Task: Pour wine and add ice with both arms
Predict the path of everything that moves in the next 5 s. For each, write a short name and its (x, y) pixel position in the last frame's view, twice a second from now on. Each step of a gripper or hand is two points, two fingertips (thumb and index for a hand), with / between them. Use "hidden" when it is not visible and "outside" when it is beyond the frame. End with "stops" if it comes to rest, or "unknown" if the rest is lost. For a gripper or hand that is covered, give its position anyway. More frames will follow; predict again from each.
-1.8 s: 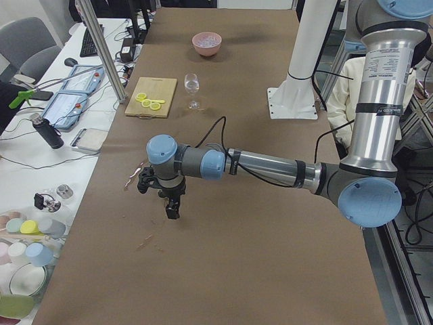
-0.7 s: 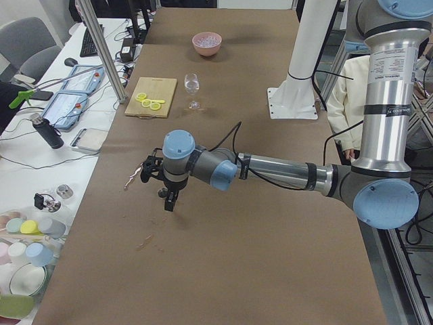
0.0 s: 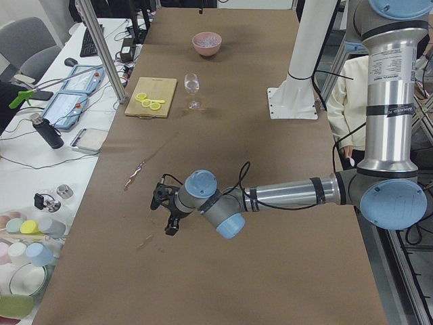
hand on the right: outside outside (392, 101)/(395, 106) (392, 103)/(396, 108) (392, 103)/(396, 108) (392, 102)/(396, 108) (391, 103)/(395, 108) (391, 98)/(396, 104) (391, 90)/(397, 96) (392, 82)/(398, 87) (388, 84)/(395, 90)
robot's left gripper: (167, 229)/(173, 207) (167, 221)/(170, 200) (169, 214)/(171, 195) (171, 210)/(173, 191) (167, 208)/(170, 191) (160, 210)/(162, 193) (160, 210)/(163, 193) (162, 207)/(164, 193) (162, 203)/(164, 194) (163, 202)/(165, 194) (164, 204)/(166, 197)
robot's right gripper: (202, 15)/(205, 9) (202, 23)/(205, 16) (199, 29)/(203, 23) (198, 34)/(201, 27) (199, 37)/(202, 31) (201, 40)/(204, 34) (204, 41)/(207, 35) (205, 43)/(207, 38) stops

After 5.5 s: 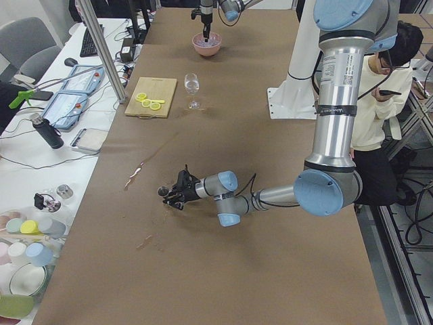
steel jigger: (165, 198) (165, 198) (165, 197) (164, 194) (164, 191) (162, 174) (159, 153) (157, 133) (159, 112) (162, 91) (166, 76)
clear ice cube: (206, 42) (206, 42) (205, 41) (204, 37) (203, 34) (201, 35) (198, 36) (196, 38) (196, 38) (196, 37) hidden
hand on the left: (353, 156)/(352, 160) (354, 156)/(352, 160) (355, 157)/(353, 161) (355, 157)/(353, 161) (355, 157)/(353, 161) (355, 158)/(353, 162) (355, 158)/(352, 162) (355, 159)/(351, 163) (358, 152)/(355, 157) (363, 143)/(361, 148) (364, 141)/(362, 146)
hand on the right: (383, 90)/(391, 95) (385, 92)/(391, 98) (386, 94)/(391, 100) (386, 96)/(391, 101) (386, 97)/(391, 102) (387, 97)/(391, 103) (388, 98)/(392, 104) stops
robot's left gripper: (164, 202)/(165, 196) (164, 202)/(165, 195) (163, 201)/(165, 195) (163, 200)/(164, 196) (163, 195)/(163, 191) (157, 185)/(158, 181) (153, 165)/(154, 161) (153, 140)/(154, 137) (155, 109)/(157, 107) (157, 92)/(159, 91) (163, 83)/(165, 82)
robot's right gripper: (207, 43)/(208, 40) (207, 44)/(208, 41) (207, 43)/(208, 42) (207, 37)/(208, 35) (204, 34)/(205, 32) (201, 43)/(202, 42) (197, 46)/(199, 44) (196, 43)/(198, 41) stops

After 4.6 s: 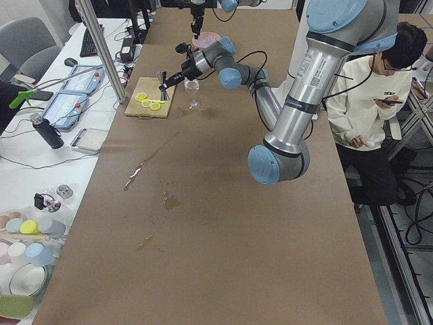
steel jigger: (163, 86) (167, 73) (179, 73) (185, 74) stops
hand on the left: (365, 141)/(362, 146) (364, 141)/(362, 146) (360, 146)/(357, 152) (363, 136)/(361, 142) (375, 110)/(376, 115) (387, 83)/(390, 89) (377, 103)/(378, 108) (365, 124)/(365, 130) (353, 146)/(351, 152) (351, 151)/(348, 157) (349, 153)/(347, 159)
robot's left gripper: (159, 90)/(161, 90) (164, 78)/(166, 78) (176, 74)/(177, 73) (186, 79)/(187, 78) (185, 85)/(186, 84) (183, 82)/(184, 82) (181, 80)/(183, 80) (183, 79)/(184, 80) stops

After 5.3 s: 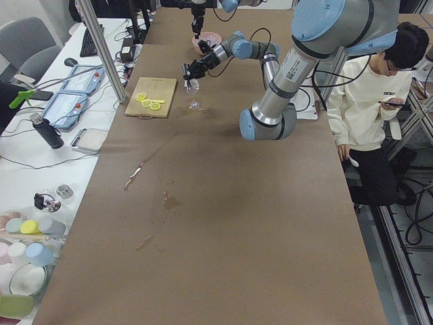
steel jigger: (187, 75) (187, 70) (183, 73) (170, 95) (164, 120) (162, 145) (166, 165) (166, 175) (166, 183) (166, 192) (166, 195)
clear ice cube: (197, 37) (197, 37) (198, 39) (201, 45) (202, 51) (200, 57) (192, 58) (190, 62) (188, 67) (187, 71) (187, 72)
robot's left gripper: (184, 80)/(185, 81) (184, 74)/(185, 76) (182, 75)/(183, 75) (166, 98)/(168, 98) (160, 123)/(161, 122) (161, 150)/(162, 148) (164, 169)/(166, 167) (163, 185)/(165, 182) (164, 190)/(166, 187) (166, 198)/(167, 194) (165, 202)/(166, 198)
robot's right gripper: (197, 41)/(198, 40) (197, 41)/(198, 40) (197, 42)/(199, 40) (200, 48)/(202, 46) (204, 56)/(206, 55) (198, 61)/(200, 60) (191, 63)/(193, 61) (182, 64)/(184, 63) (179, 69)/(181, 68) (185, 76)/(187, 75) (187, 77)/(188, 75)

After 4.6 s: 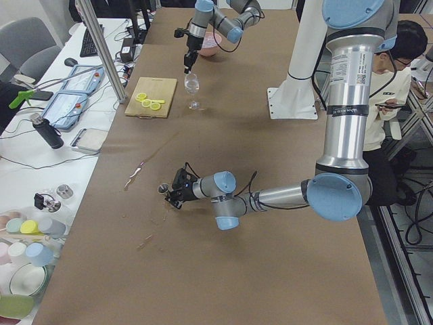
steel jigger: (166, 194) (165, 196) (165, 201) (166, 205) (166, 207) (167, 209) (168, 210) stops
clear ice cube: (187, 72) (187, 72) (188, 72) (189, 71) (190, 77) (191, 83) (191, 87) stops
robot's left gripper: (166, 199)/(168, 196) (164, 202)/(166, 198) (164, 208)/(165, 203) (165, 212)/(166, 208) (165, 214)/(166, 210) (165, 215)/(167, 210) (166, 217)/(167, 210) (168, 221)/(171, 210) (176, 225)/(180, 212) (188, 226)/(192, 212) (195, 226)/(199, 212)
robot's right gripper: (186, 77)/(187, 76) (187, 76)/(188, 75) (187, 76)/(189, 75) (187, 75)/(189, 74) (188, 73)/(190, 72) (188, 73)/(190, 72) (188, 73)/(190, 72) (186, 70)/(189, 68) (184, 52)/(187, 49) (188, 38)/(191, 32) (197, 22)/(198, 16)

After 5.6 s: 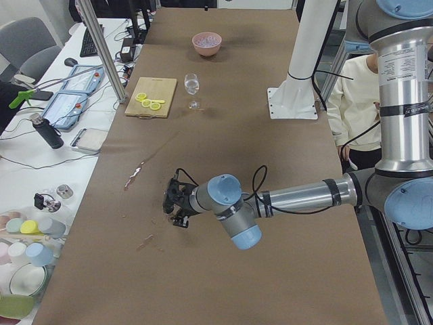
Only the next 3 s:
robot's left gripper: (173, 219)/(177, 203) (155, 203)/(159, 187) (137, 183)/(142, 167) (133, 174)/(139, 158) (143, 194)/(149, 177) (148, 208)/(155, 187) (147, 210)/(156, 186)
robot's right gripper: (207, 12)/(207, 5) (213, 10)/(213, 3) stops

